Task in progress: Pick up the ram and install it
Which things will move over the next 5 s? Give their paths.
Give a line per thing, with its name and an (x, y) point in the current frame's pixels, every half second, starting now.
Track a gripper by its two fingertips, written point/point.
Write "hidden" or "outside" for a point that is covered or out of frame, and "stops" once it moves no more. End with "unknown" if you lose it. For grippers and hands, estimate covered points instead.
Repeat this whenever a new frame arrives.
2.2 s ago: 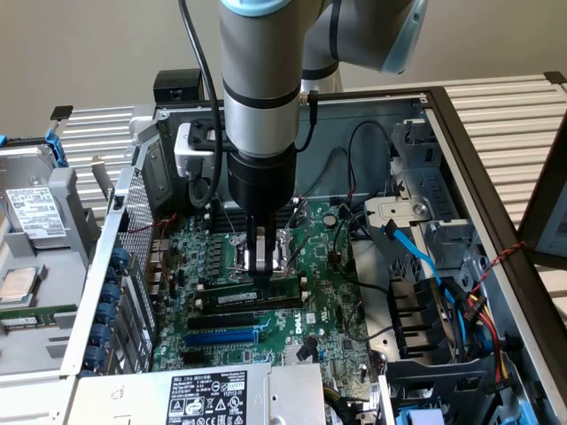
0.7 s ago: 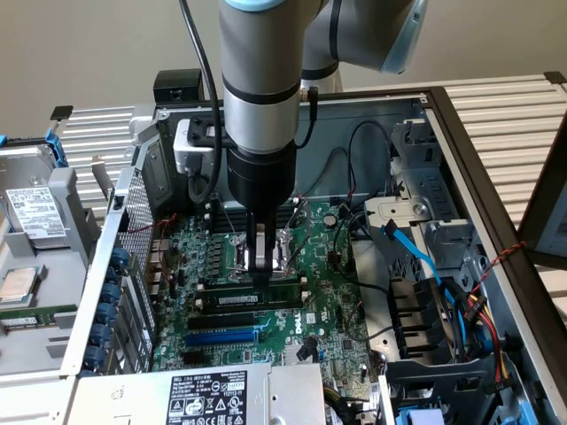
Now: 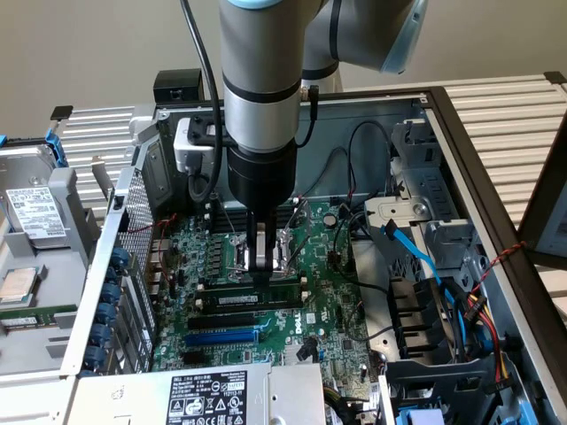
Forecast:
black robot gripper: (261, 286)/(261, 282) (261, 286)/(261, 282) (262, 286)/(262, 282) (264, 285)/(264, 282) (266, 286)/(266, 282) (267, 288)/(267, 284) (267, 289)/(267, 286) (267, 291)/(267, 287) (267, 291)/(267, 288) (258, 287)/(258, 284) (247, 286)/(247, 282)

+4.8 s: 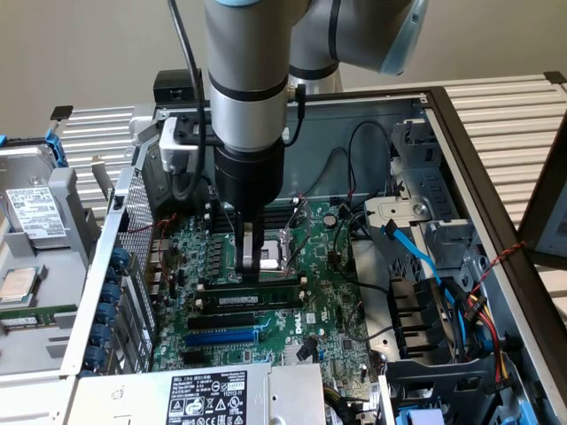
black robot gripper: (251, 284)/(251, 281) (241, 288)/(241, 285) (235, 290)/(235, 286) (236, 288)/(236, 285) (237, 287)/(237, 283) (238, 285)/(238, 282) (240, 284)/(240, 281) (243, 284)/(243, 281) (246, 284)/(246, 281) (249, 284)/(249, 281) (252, 284)/(252, 281)

